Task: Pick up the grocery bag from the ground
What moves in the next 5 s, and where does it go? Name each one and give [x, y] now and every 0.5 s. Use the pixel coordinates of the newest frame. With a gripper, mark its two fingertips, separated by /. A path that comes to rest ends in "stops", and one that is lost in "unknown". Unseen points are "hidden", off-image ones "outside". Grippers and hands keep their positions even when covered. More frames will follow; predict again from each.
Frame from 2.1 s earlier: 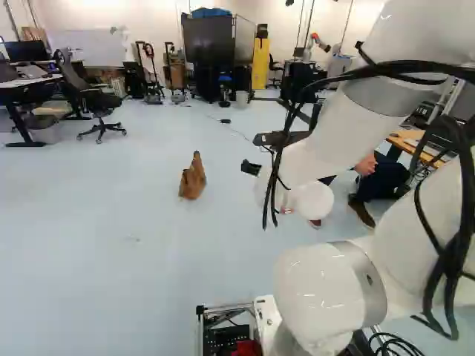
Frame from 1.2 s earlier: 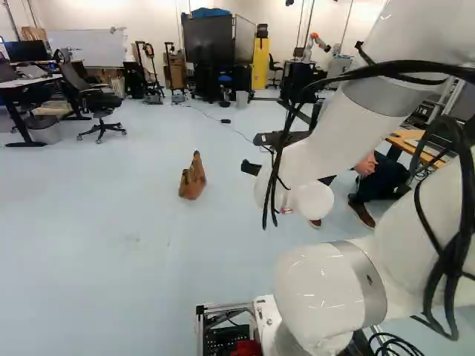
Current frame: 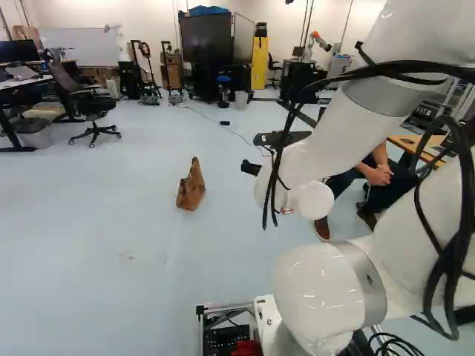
brown paper grocery bag: [191, 188] [191, 198] [191, 210] [205, 217] [220, 225] [229, 238] [229, 240] stops
robot's right gripper: [245, 162]/[277, 161] [245, 162]/[277, 161] [245, 162]/[277, 161] [245, 162]/[277, 161] [245, 162]/[277, 161] [245, 162]/[277, 161] [240, 156]/[270, 155] [235, 150]/[264, 149] [227, 150]/[254, 147] [220, 153]/[245, 149] [214, 155]/[238, 151]

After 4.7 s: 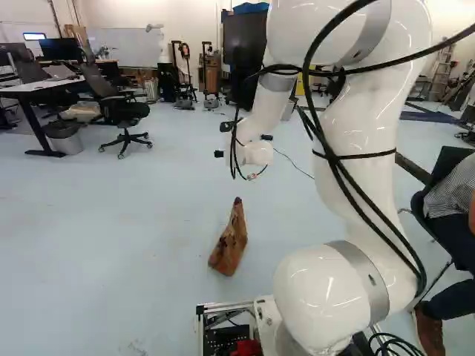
robot's right gripper: [217, 154]/[242, 150] [213, 156]/[236, 152] [215, 168]/[238, 165] [218, 181]/[241, 179] [220, 190]/[243, 197] [221, 197]/[243, 204] [221, 202]/[243, 209] [221, 206]/[243, 214] [221, 211]/[242, 218] [221, 215]/[242, 222] [221, 219]/[242, 226]

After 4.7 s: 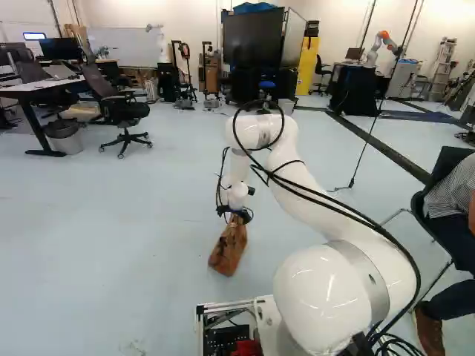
brown paper grocery bag: [229, 242] [229, 242] [229, 242] [229, 242] [229, 243] [229, 243] [229, 240] [229, 236] [229, 232] [229, 227] [229, 223]
robot's right gripper: [221, 217]/[242, 224] [221, 221]/[242, 228] [221, 225]/[241, 232] [221, 229]/[241, 236] [226, 233]/[235, 236] [230, 234]/[231, 234] [230, 231]/[231, 231] [230, 227]/[231, 227] [231, 223]/[231, 223] [231, 218]/[231, 219] [231, 214]/[232, 215]

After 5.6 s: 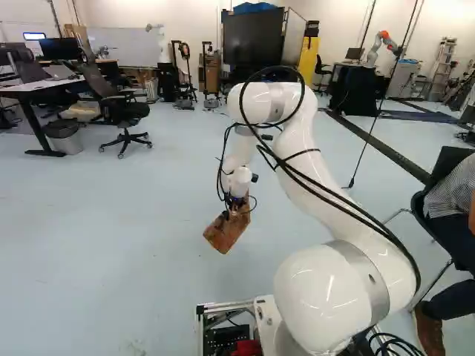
brown paper grocery bag: [230, 220] [230, 217] [230, 215] [231, 213] [231, 211] [232, 208] [235, 202] [240, 191] [247, 179] [255, 167] [260, 161]
robot's right gripper: [231, 210]/[232, 210] [232, 207]/[232, 207] [232, 204]/[233, 204] [233, 201]/[234, 202] [233, 201]/[234, 201] [234, 198]/[235, 198] [236, 192]/[237, 192] [241, 182]/[242, 182] [247, 171]/[249, 172] [253, 165]/[255, 165] [257, 161]/[258, 161]

